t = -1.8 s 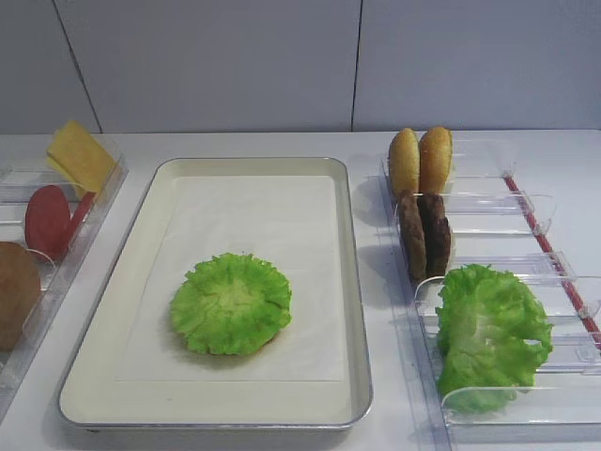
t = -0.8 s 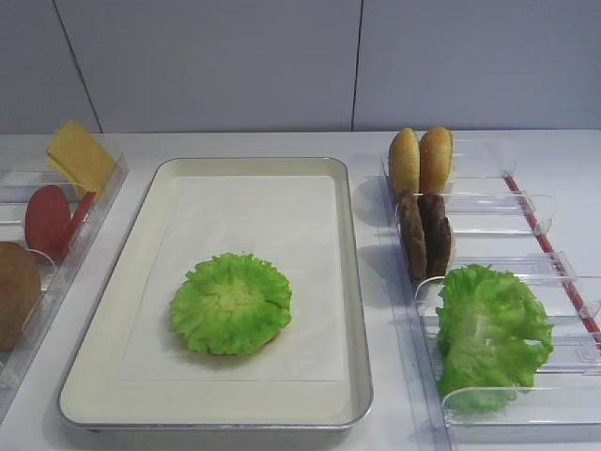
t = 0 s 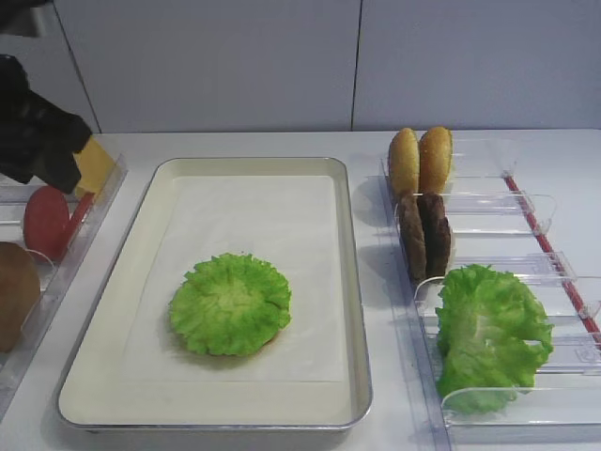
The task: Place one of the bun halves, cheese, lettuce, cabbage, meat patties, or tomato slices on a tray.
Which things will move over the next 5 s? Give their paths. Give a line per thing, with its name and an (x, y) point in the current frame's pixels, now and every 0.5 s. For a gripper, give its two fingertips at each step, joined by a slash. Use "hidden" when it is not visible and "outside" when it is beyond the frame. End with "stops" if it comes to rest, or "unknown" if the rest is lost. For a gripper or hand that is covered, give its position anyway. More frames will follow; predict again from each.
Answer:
red tomato slice: (76, 221) (76, 221) (76, 210) (115, 162) (196, 235) (244, 271) (255, 278) (248, 273) (243, 283) (246, 283) (240, 287)
robot's left gripper: (34, 175)/(67, 180) (70, 204)/(101, 211) (73, 218)/(79, 220) (82, 145)/(88, 146) (153, 226)/(158, 225) (214, 270)/(217, 267) (231, 280)/(234, 276) (226, 274)/(228, 270) (220, 285)/(223, 282) (224, 285)/(227, 282) (218, 289)/(220, 286)

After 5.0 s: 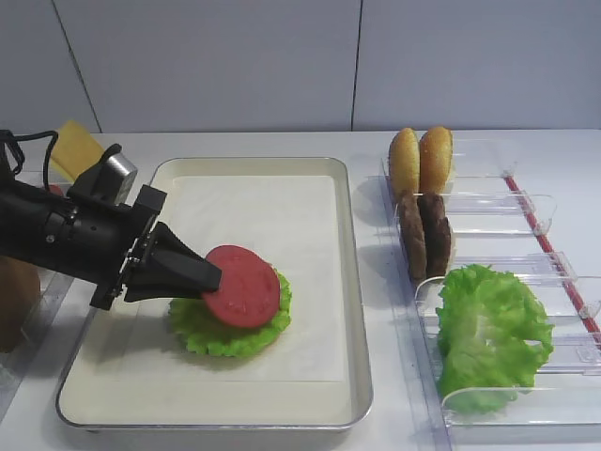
red tomato slice: (240, 287) (241, 290) (240, 291) (235, 299) stops
robot's left gripper: (218, 289)/(220, 285) (218, 296)/(221, 292) (214, 299)/(219, 293) (188, 311)/(202, 298) (154, 267)/(172, 257) (41, 217)/(66, 213) outside outside stops

